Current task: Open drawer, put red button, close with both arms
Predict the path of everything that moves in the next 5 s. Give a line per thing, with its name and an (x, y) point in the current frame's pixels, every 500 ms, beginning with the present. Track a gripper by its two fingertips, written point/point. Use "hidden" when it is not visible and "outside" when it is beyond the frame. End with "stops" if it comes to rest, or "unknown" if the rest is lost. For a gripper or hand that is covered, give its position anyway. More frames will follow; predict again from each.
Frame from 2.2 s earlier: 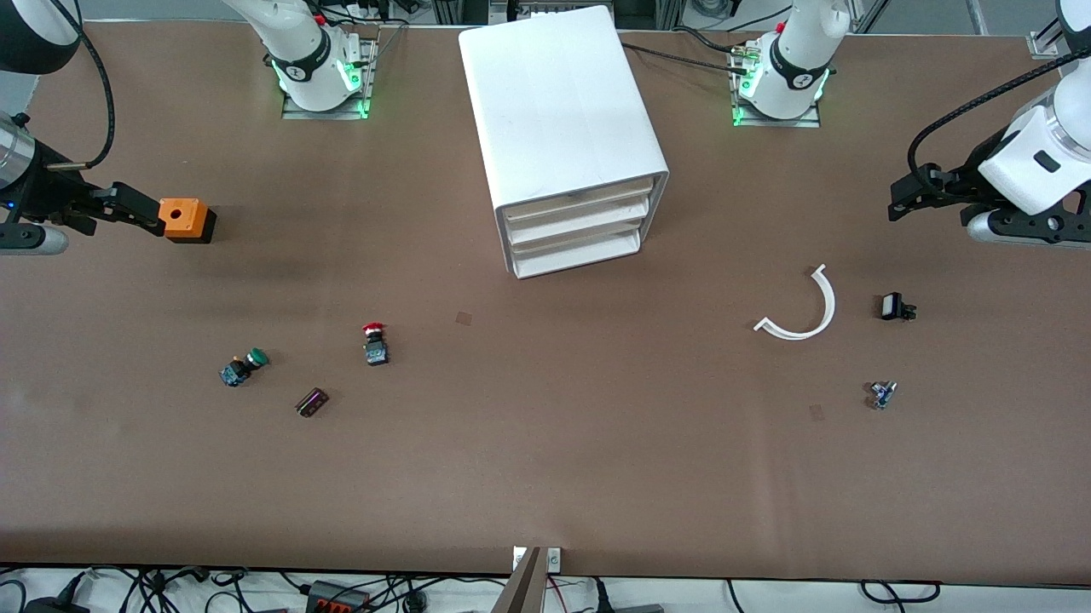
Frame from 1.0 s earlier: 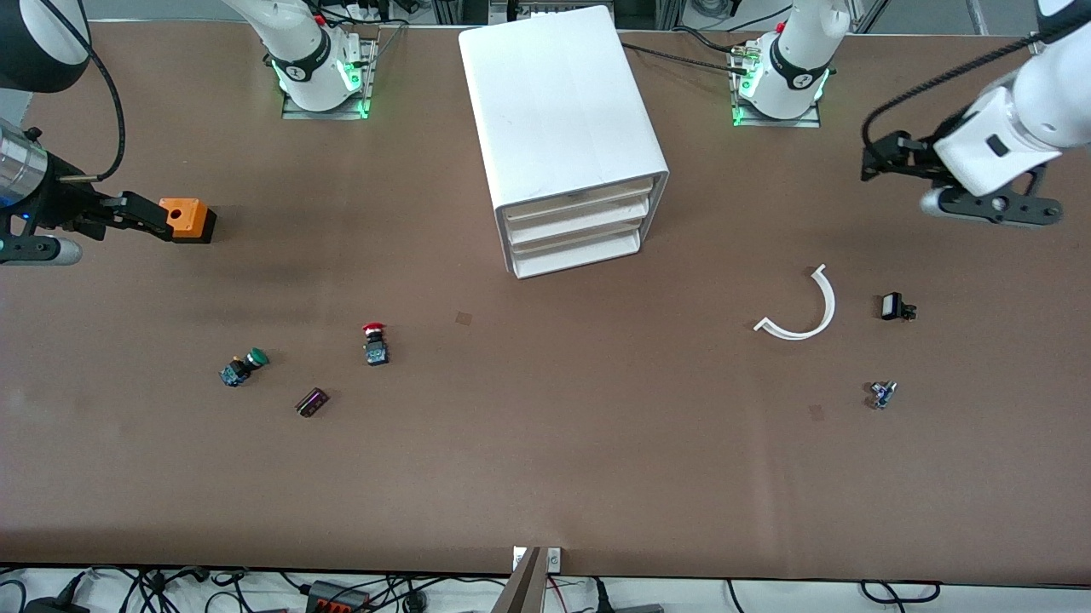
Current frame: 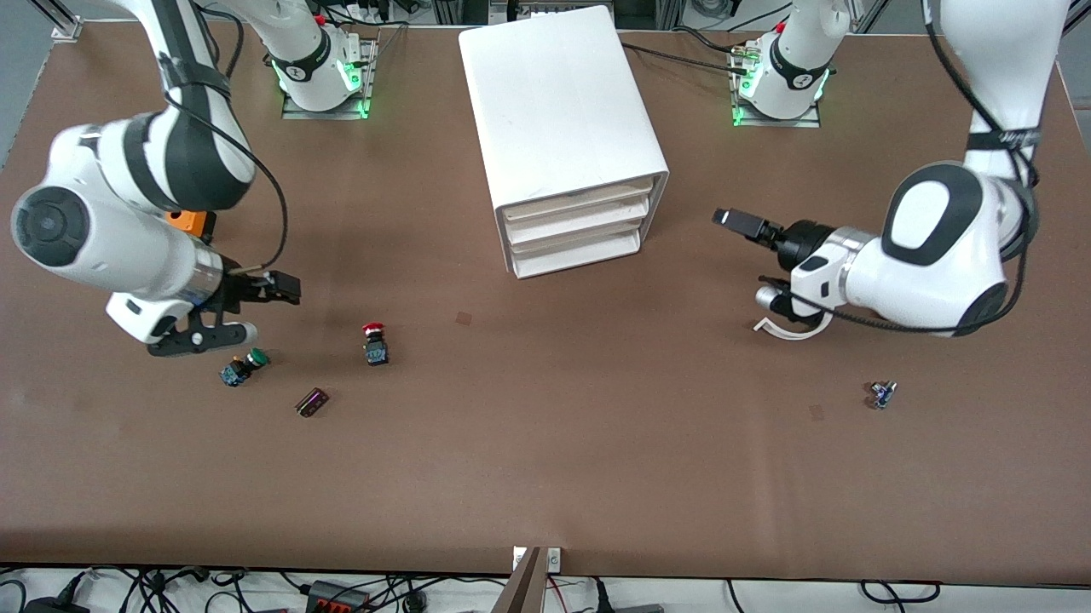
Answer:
white plastic drawer: (575, 194) (575, 194) (575, 194) (575, 194) (576, 198) (583, 224) (586, 234) (588, 243) stops
robot's left gripper: (714, 216)/(747, 233) (644, 251)/(664, 274) (598, 216)/(615, 244) (602, 216)/(610, 232) (603, 220)/(606, 225) (620, 256)/(623, 262) (632, 276)/(643, 298) (696, 266)/(730, 294) (765, 289)/(815, 313) (783, 318)/(834, 341) (779, 319)/(831, 341)
robot's right gripper: (240, 309)/(294, 301) (309, 343)/(358, 332) (342, 347)/(387, 335) (356, 347)/(398, 334) (357, 346)/(399, 334) (359, 348)/(396, 338) (370, 360)/(389, 354) (403, 366)/(425, 357) (491, 311)/(513, 301) (546, 279)/(567, 270) (577, 262)/(597, 254)

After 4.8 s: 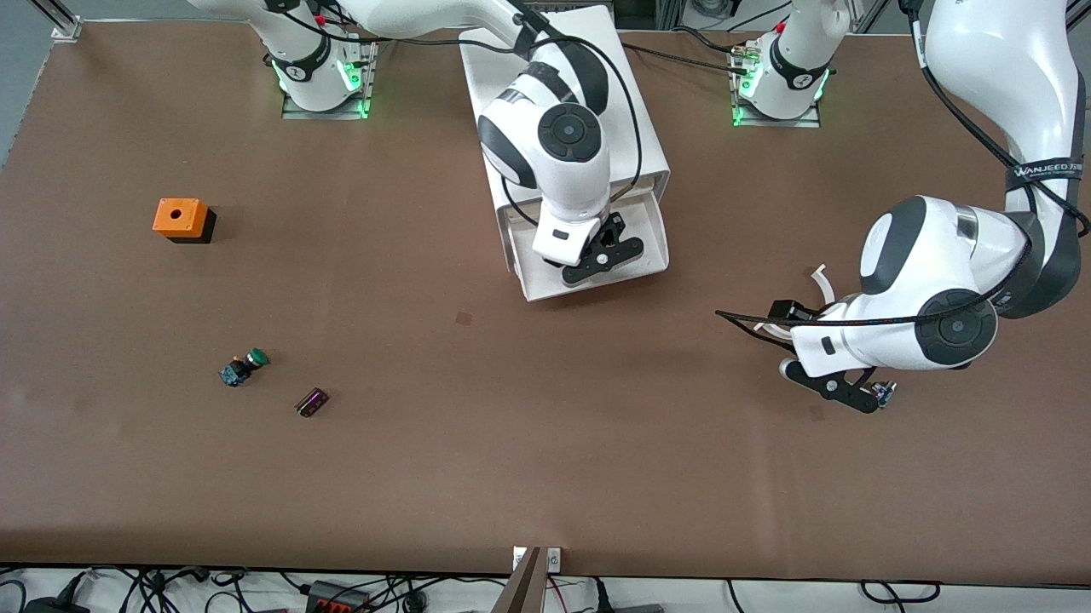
red push button: hidden hidden hidden (583, 259) (583, 259) (582, 256) (577, 235) (572, 217) stops
white plastic drawer: (588, 243) (588, 243) (588, 243) (588, 243) (588, 243) (587, 241) (582, 220) (578, 202) stops
robot's left gripper: (779, 319)/(831, 341) (776, 319)/(829, 341) (775, 319)/(827, 341) (742, 332)/(793, 337) (647, 338)/(696, 335) (594, 313)/(640, 310) (583, 265)/(629, 263) (576, 243)/(621, 239) (572, 237)/(618, 233) (605, 272)/(652, 267) (724, 305)/(779, 300)
robot's right gripper: (573, 265)/(593, 256) (571, 268)/(592, 260) (565, 271)/(595, 260) (492, 316)/(548, 307) (356, 350)/(415, 351) (237, 376)/(297, 377) (177, 353)/(238, 358) (118, 328)/(182, 334) (77, 291)/(143, 295) (83, 264)/(149, 268) (100, 244)/(164, 247)

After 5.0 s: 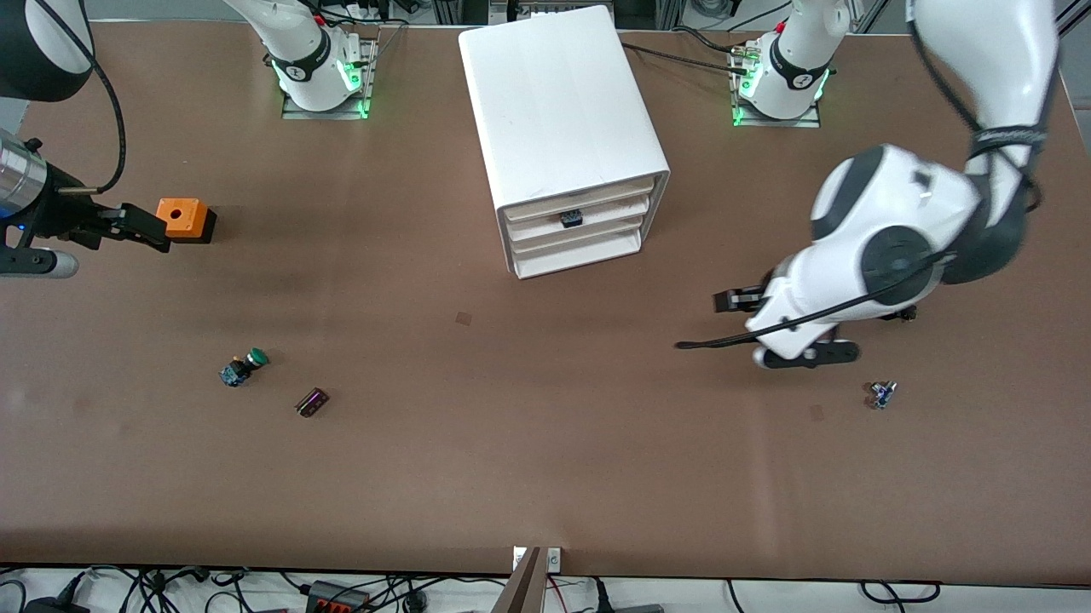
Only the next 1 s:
robot's left gripper: (724, 305)/(779, 300) (818, 286)/(882, 291) (900, 233)/(969, 240)

